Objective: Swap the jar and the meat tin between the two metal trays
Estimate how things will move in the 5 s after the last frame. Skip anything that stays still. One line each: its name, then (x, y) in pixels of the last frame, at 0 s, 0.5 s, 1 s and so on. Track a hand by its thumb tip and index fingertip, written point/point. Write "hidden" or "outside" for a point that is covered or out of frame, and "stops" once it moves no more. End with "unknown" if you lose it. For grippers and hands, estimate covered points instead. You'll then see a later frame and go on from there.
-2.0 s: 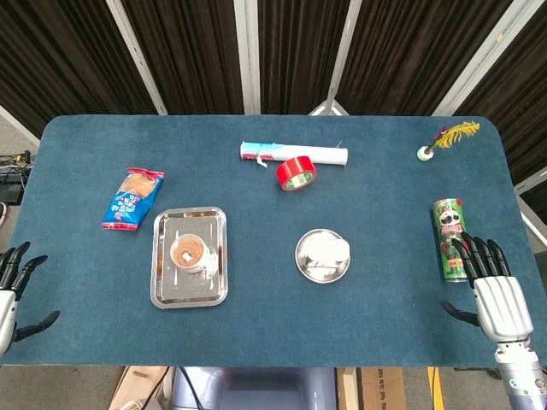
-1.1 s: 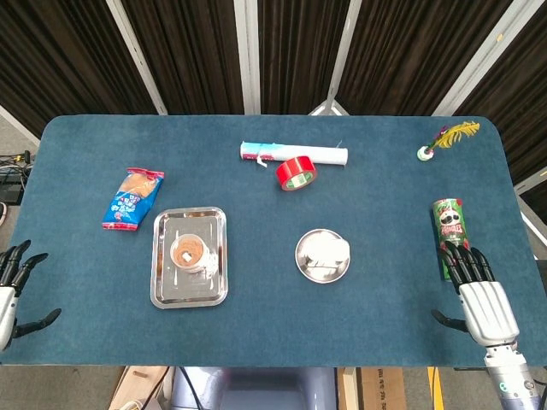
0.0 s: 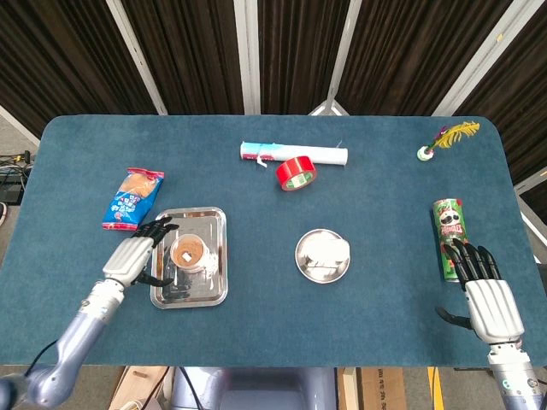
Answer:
clear jar with brown contents: (189, 253) (189, 253) (188, 250) (204, 229) (241, 215) (270, 226) stops
left robot hand: (173, 280)/(179, 226) (191, 277)/(198, 228) (192, 269)/(199, 228) (209, 247)/(216, 209) (244, 232)/(254, 196) (271, 243)/(279, 206) (262, 249)/(276, 200) (124, 267)/(116, 216) (68, 277)/(54, 228) (66, 277)/(51, 231) (66, 276)/(50, 231)
right robot hand: (436, 308)/(444, 245) (439, 307)/(447, 243) (438, 306)/(447, 243) (438, 304)/(448, 242) (438, 301)/(449, 239) (438, 301)/(449, 239) (437, 304)/(444, 242) (385, 303)/(381, 242) (337, 288)/(326, 228) (318, 272)/(307, 223) (322, 266)/(315, 231)

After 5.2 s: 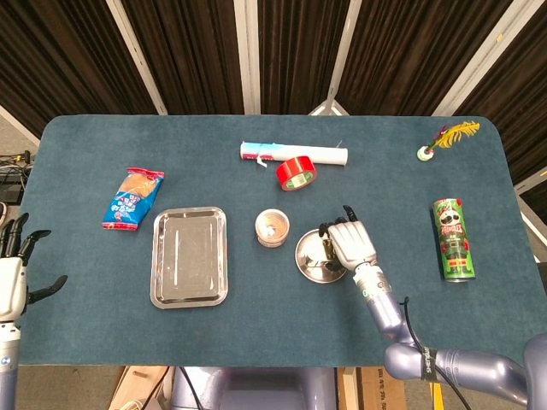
rectangular gold-lidded meat tin: (341, 248) (336, 248) (303, 255) (265, 264) (255, 267) (259, 269) (261, 272) stops
left robot hand: (67, 277)/(50, 231) (66, 276)/(50, 232) (62, 275)/(46, 232) (58, 275)/(41, 231) (56, 275)/(39, 231) (56, 275)/(38, 231) (55, 275)/(36, 231) (51, 273)/(31, 230) (48, 272)/(27, 229) (45, 272)/(24, 229) (43, 271)/(21, 229)
right robot hand: (326, 265)/(320, 234) (324, 264)/(321, 236) (302, 271)/(295, 238) (269, 279)/(259, 245) (259, 281)/(248, 247) (265, 285)/(248, 242) (270, 292)/(244, 237) (280, 261)/(262, 198) (281, 246)/(267, 187) (277, 249)/(265, 196) (273, 246)/(263, 202)

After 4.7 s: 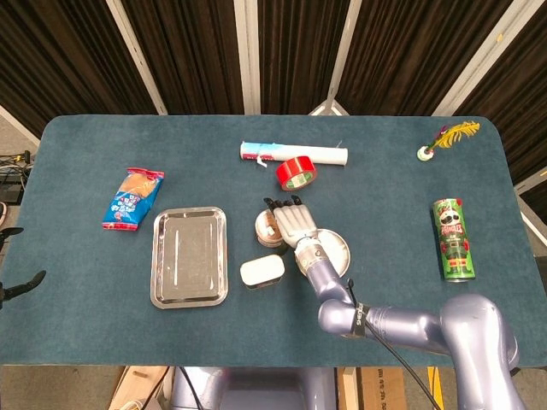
clear jar with brown contents: (272, 228) (268, 226) (288, 222) (311, 234) (319, 248) (320, 255) stops
left robot hand: (44, 272)/(23, 229) (42, 270)/(20, 229) (41, 271)/(18, 229) (42, 271)/(20, 230) (42, 272)/(19, 230) (41, 272)/(18, 230) (44, 272)/(21, 230) (62, 278)/(48, 235) (122, 284)/(124, 234) (181, 296)/(194, 248) (216, 302)/(231, 258)
right robot hand: (275, 250)/(264, 200) (272, 244)/(263, 203) (288, 241)/(284, 199) (311, 252)/(306, 211) (320, 266)/(313, 226) (322, 274)/(308, 219) (325, 279)/(306, 221) (361, 289)/(349, 227) (387, 312)/(383, 249) (396, 316)/(397, 254) (401, 310)/(404, 249)

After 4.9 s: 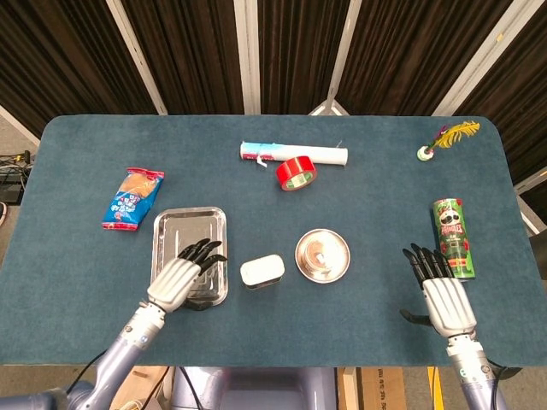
rectangular gold-lidded meat tin: (262, 272) (262, 272) (262, 272) (263, 268) (261, 258) (235, 241) (200, 245) (179, 253) (185, 257) stops
left robot hand: (212, 303)/(227, 259) (234, 296)/(246, 253) (251, 290)/(260, 252) (259, 283)/(265, 251) (258, 272)/(263, 243) (232, 257)/(237, 225) (197, 259)/(200, 229) (177, 268)/(178, 236) (183, 278)/(185, 234) (109, 282)/(99, 229) (64, 299)/(46, 244)
right robot hand: (400, 310)/(403, 249) (403, 310)/(407, 248) (404, 309)/(408, 248) (403, 309)/(407, 248) (402, 311)/(405, 249) (400, 312)/(404, 250) (399, 312)/(402, 251) (399, 313)/(402, 252) (399, 313)/(403, 252) (402, 309)/(403, 249) (413, 298)/(418, 239)

